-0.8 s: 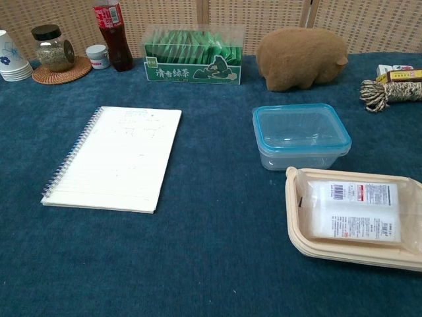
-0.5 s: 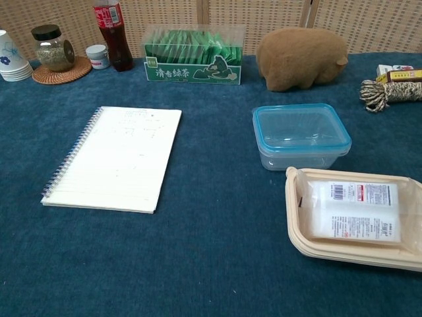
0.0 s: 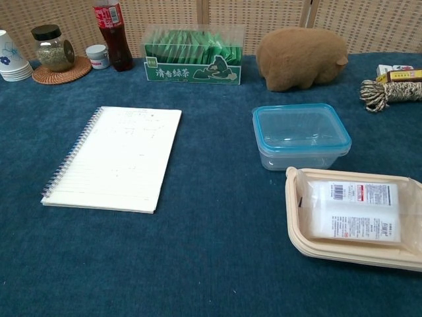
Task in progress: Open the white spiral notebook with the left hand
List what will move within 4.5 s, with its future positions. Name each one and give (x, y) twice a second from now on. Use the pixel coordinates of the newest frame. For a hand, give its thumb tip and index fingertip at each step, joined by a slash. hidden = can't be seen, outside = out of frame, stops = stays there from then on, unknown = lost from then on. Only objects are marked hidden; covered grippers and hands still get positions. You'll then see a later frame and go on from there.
white spiral notebook: (117, 160) (117, 160) (117, 160) (117, 160) (117, 160) (118, 159) (117, 153) (112, 139) (83, 128) (75, 138)
left robot hand: outside (12, 189)/(57, 117) (71, 202)/(114, 137) (121, 213)/(161, 155) (133, 216)/(170, 159) (137, 212)/(170, 156) (137, 195)/(165, 142) (111, 152)/(133, 101) outside outside

